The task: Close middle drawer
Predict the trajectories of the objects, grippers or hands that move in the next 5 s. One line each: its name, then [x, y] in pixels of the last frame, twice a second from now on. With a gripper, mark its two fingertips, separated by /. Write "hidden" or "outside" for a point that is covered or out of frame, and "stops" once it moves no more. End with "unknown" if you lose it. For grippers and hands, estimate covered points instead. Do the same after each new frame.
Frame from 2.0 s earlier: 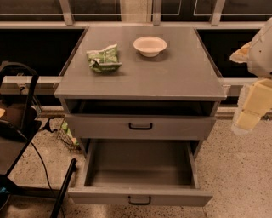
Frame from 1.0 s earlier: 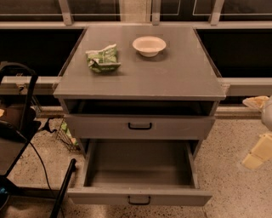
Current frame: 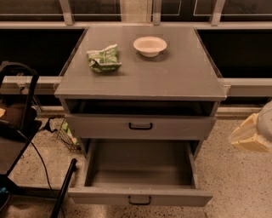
robot gripper: [229, 138]/[231, 142] [217, 164]/[218, 169] [201, 190]/[201, 195] [194, 195]/[194, 199] [192, 196]/[191, 201] [191, 198]/[190, 202] [190, 199]/[189, 203] [188, 202]/[187, 206] [184, 205]/[183, 208] [182, 204]/[181, 207] [179, 200]/[178, 203]

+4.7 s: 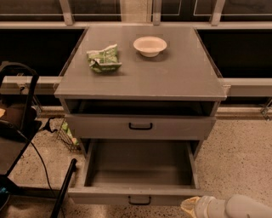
grey drawer with black handle: [140, 173] [140, 170] [140, 168] [140, 160] [140, 151] stops
robot gripper: [181, 204]/[181, 207] [177, 199]/[176, 202] [173, 194]/[172, 197] [166, 182]/[166, 185] [157, 167]/[157, 169] [157, 166]/[157, 168] [156, 162]/[156, 165] [156, 160]/[155, 163] [155, 160]/[155, 162] [157, 167]/[157, 170] [162, 173]/[162, 176]

